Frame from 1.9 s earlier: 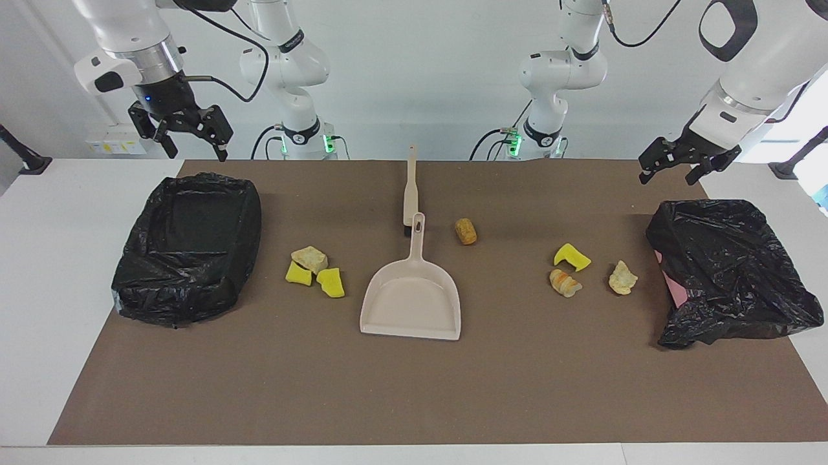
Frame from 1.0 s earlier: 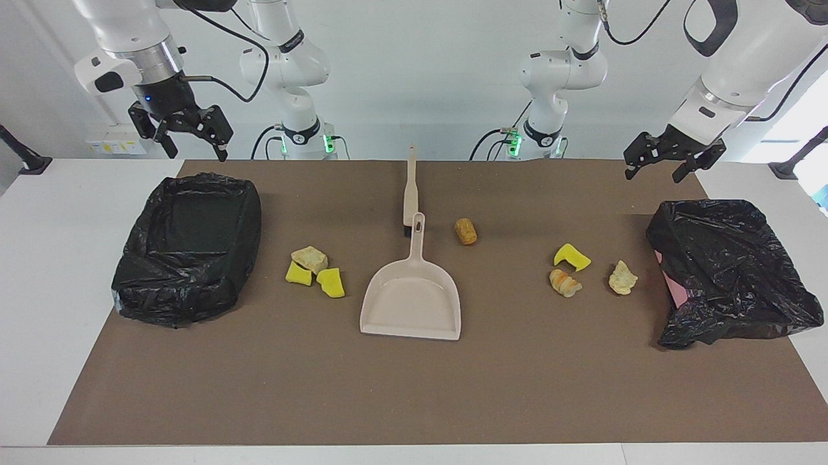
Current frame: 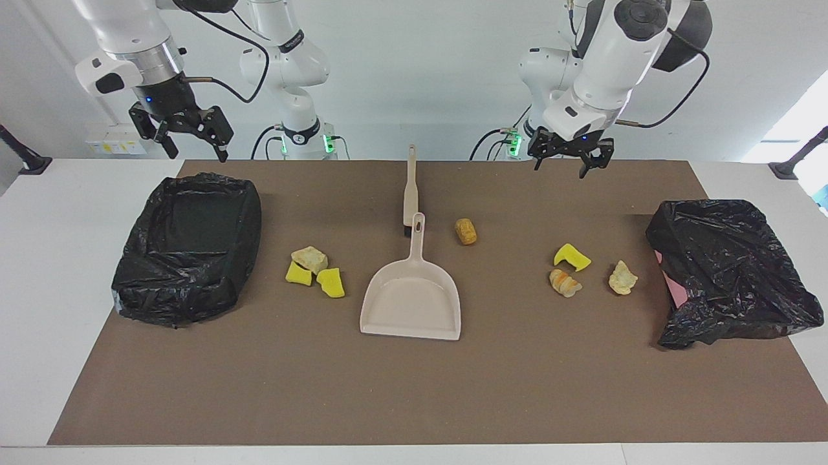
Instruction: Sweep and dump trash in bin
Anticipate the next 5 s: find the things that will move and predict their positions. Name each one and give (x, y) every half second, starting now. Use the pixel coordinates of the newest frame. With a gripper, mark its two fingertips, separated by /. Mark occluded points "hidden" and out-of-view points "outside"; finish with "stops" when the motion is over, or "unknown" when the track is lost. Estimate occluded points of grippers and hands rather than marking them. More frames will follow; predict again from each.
beige hand brush: (411, 196) (411, 196) (411, 196) (411, 196) (411, 196) (414, 196) (443, 194) (496, 215) (556, 239) (624, 261) (626, 266)
robot's left gripper: (538, 168)/(580, 175) (486, 170)/(524, 177) (431, 177)/(464, 182) (394, 177)/(425, 181) (394, 177)/(423, 180) (411, 177)/(421, 178) (438, 171)/(446, 170) (478, 185)/(487, 184) (543, 211)/(552, 210) (614, 231)/(624, 230) (640, 244)/(650, 244)
robot's right gripper: (176, 156)/(222, 159) (176, 156)/(223, 159) (176, 156)/(223, 159) (176, 156)/(223, 159) (177, 156)/(223, 159) (177, 156)/(223, 159) (177, 156)/(223, 160) (237, 174)/(282, 175) (363, 231)/(402, 235) (401, 240)/(436, 245) (404, 243)/(425, 246)

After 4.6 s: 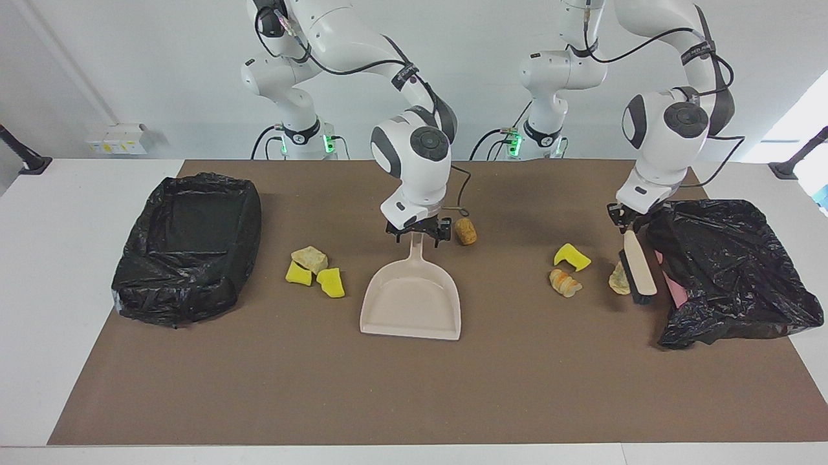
beige dustpan: (411, 292) (412, 292) (413, 292) (403, 249) (402, 220) (410, 214) (412, 215) stops
beige hand brush: (637, 264) (623, 267) (609, 270) (572, 258) (540, 248) (513, 240) (492, 235) (462, 223) (452, 221) (481, 238) (489, 273)
brown bread roll: (466, 231) (466, 231) (466, 231) (466, 231) (466, 231) (456, 231) (450, 226) (431, 212) (415, 202) stops
notched yellow-green sponge piece: (572, 256) (570, 256) (568, 256) (534, 248) (503, 242) (477, 242) (459, 238) (426, 227) (399, 222) stops
small croissant: (564, 283) (564, 283) (564, 283) (542, 280) (512, 276) (486, 271) (464, 268) (446, 267) stops
pale bread chunk: (622, 278) (609, 275) (595, 273) (558, 261) (524, 251) (496, 242) (479, 236) (445, 226) (418, 217) stops
robot's left gripper: (624, 232)/(635, 231) (639, 244)/(649, 245) (606, 240)/(616, 241) (569, 229)/(579, 232) (540, 222)/(549, 224) (517, 214)/(525, 217) (496, 208)/(505, 211) (464, 195)/(472, 199) (451, 188)/(459, 192) (491, 212)/(500, 217) (504, 250)/(512, 255)
robot's right gripper: (400, 241)/(434, 245) (407, 244)/(422, 245) (391, 239)/(403, 237) (361, 206)/(370, 200) (355, 199)/(360, 190) (363, 192)/(368, 185) (367, 194)/(372, 187) (367, 196)/(372, 188) (367, 196)/(372, 188) (373, 192)/(379, 185) (373, 192)/(379, 185)

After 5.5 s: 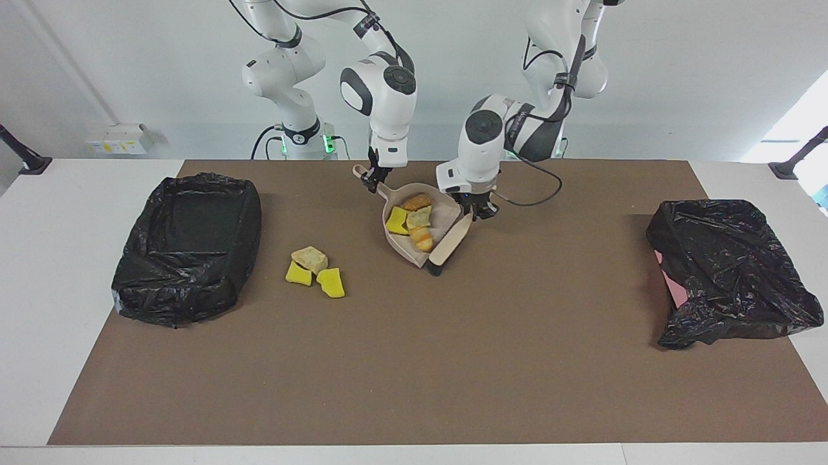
beige dustpan: (417, 218) (417, 218) (415, 220) (347, 225) (242, 217) (187, 202) (173, 200) (160, 199) (152, 197) (154, 190) (160, 184)
beige hand brush: (452, 239) (454, 235) (496, 263) (488, 253) (449, 221) (440, 206) (438, 202) stops
brown bread roll: (418, 203) (419, 199) (419, 200) (358, 202) (258, 193) (204, 179) (215, 183) (223, 186) stops
notched yellow-green sponge piece: (397, 221) (396, 220) (393, 220) (323, 225) (218, 217) (164, 204) (166, 208) (169, 213) (172, 214) (178, 209) (187, 208)
small croissant: (422, 239) (419, 235) (417, 236) (350, 245) (246, 236) (195, 222) (197, 227) stops
pale bread chunk: (418, 217) (418, 213) (417, 216) (353, 220) (251, 210) (198, 197) (205, 203) stops
robot's left gripper: (467, 215)/(474, 219) (464, 210)/(472, 213) (498, 236)/(507, 238) (488, 229)/(497, 230) (440, 195)/(448, 195) (430, 184)/(441, 183) (446, 205)/(476, 198) (497, 239)/(528, 232) (564, 244)/(599, 242) (608, 235)/(647, 237) (639, 211)/(682, 214)
robot's right gripper: (373, 192)/(379, 185) (373, 192)/(379, 186) (370, 191)/(377, 185) (303, 193)/(312, 186) (183, 186)/(195, 178) (114, 169)/(124, 160) (97, 174)/(103, 164) (99, 183)/(101, 172) (83, 176)/(84, 164) (93, 160)/(95, 149) (112, 163)/(114, 151)

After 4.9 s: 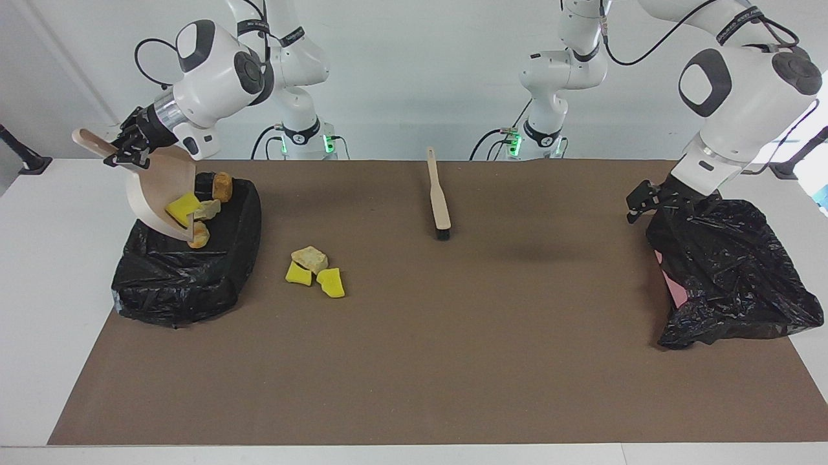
beige dustpan: (158, 186) (166, 176) (184, 155) (235, 165) (311, 210) (386, 261) (432, 306) (445, 324) stops
notched yellow-green sponge piece: (184, 208) (198, 207) (219, 220) stops
robot's left gripper: (633, 220)/(674, 223) (647, 194)/(691, 195) stops
robot's right gripper: (109, 163)/(110, 151) (121, 144)/(124, 132) (130, 116)/(136, 106) (171, 122)/(180, 114) (264, 159)/(276, 155) (369, 208)/(381, 207) (422, 257)/(434, 256) (431, 270)/(444, 270) (425, 244)/(461, 241) (421, 174)/(454, 169) (415, 166)/(444, 160)

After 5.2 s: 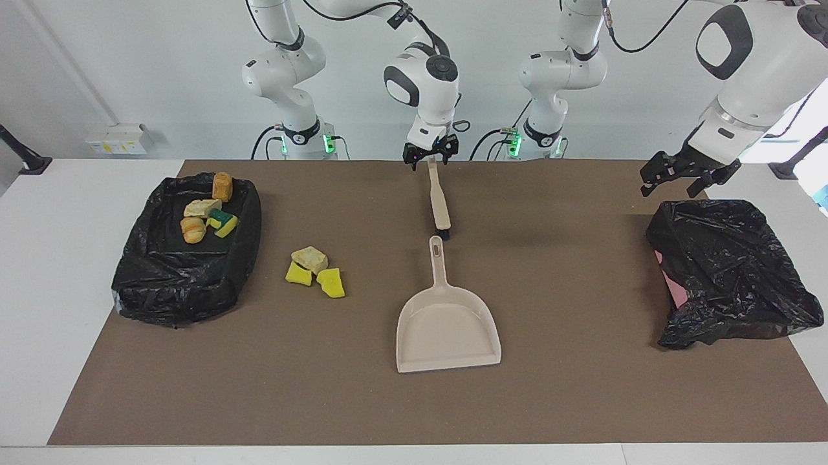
beige hand brush: (437, 199) (437, 198) (433, 195) (420, 190) (346, 192) (281, 221) (260, 258) (281, 262) (296, 258) (287, 254) (310, 250)
pale bread chunk: (309, 258) (309, 258) (309, 258) (309, 258) (309, 258) (309, 258) (309, 258) (313, 257) (323, 252) (324, 253) (338, 252)
yellow sponge piece: (299, 274) (299, 274) (299, 274) (299, 274) (299, 274) (299, 274) (299, 274) (304, 272) (319, 268) (321, 269) (335, 269)
robot's left gripper: (647, 193)/(690, 194) (647, 193)/(690, 194) (647, 193)/(690, 194) (647, 193)/(690, 194) (647, 193)/(690, 194) (647, 193)/(690, 194) (647, 193)/(690, 194) (647, 193)/(690, 194) (647, 193)/(690, 194) (591, 197)/(636, 203) (503, 238)/(545, 243)
robot's right gripper: (415, 169)/(444, 163) (423, 172)/(442, 168) (429, 172)/(437, 170) (408, 159)/(417, 158) (329, 152)/(339, 151) (267, 177)/(278, 177) (247, 220)/(259, 220) (274, 222)/(284, 221) (291, 219)/(301, 219) (275, 211)/(285, 210) (304, 210)/(313, 209)

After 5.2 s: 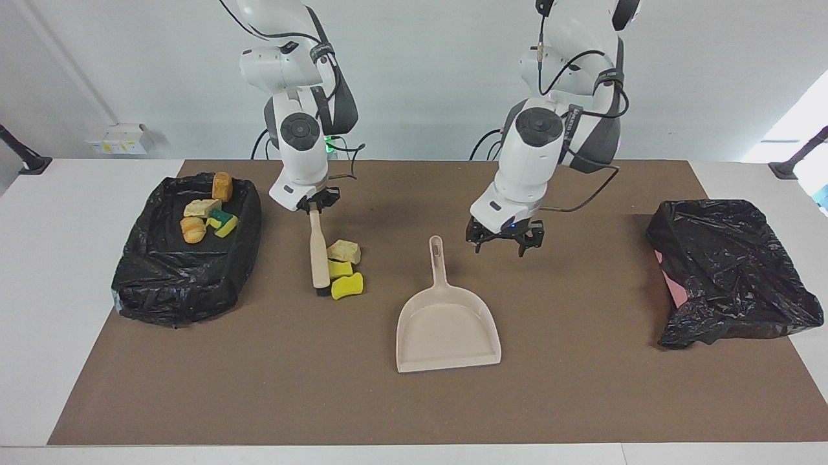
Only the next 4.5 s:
beige dustpan: (446, 323) (446, 323) (446, 323) (454, 321) (479, 304) (492, 273) (465, 261) (459, 258) stops
beige hand brush: (318, 249) (313, 254) (309, 256) (320, 253) (324, 255) (321, 253) (352, 243) (396, 235) (415, 219) (363, 237)
pale bread chunk: (343, 252) (346, 252) (345, 252) (348, 251) (351, 251) (351, 251) (376, 243) (411, 233) (440, 240) (444, 243)
yellow sponge piece: (339, 269) (342, 271) (342, 273) (344, 272) (347, 271) (347, 271) (373, 265) (416, 257) (430, 261) (431, 262)
yellow sponge piece: (347, 285) (349, 287) (349, 287) (351, 287) (352, 287) (352, 287) (378, 280) (420, 275) (432, 278) (435, 280)
robot's left gripper: (480, 250)/(520, 254) (432, 264)/(468, 264) (429, 270)/(453, 270) (444, 270)/(457, 271) (502, 253)/(514, 258) (532, 236)/(540, 245) (510, 236)/(514, 246) (502, 236)/(506, 246) (499, 240)/(502, 250) (503, 248)/(506, 258)
robot's right gripper: (309, 212)/(319, 211) (305, 217)/(315, 216) (297, 218)/(307, 217) (309, 215)/(319, 215) (319, 216)/(328, 216) (314, 218)/(324, 218) (343, 211)/(352, 210) (392, 202)/(400, 200) (409, 182)/(418, 179) (350, 200)/(360, 199)

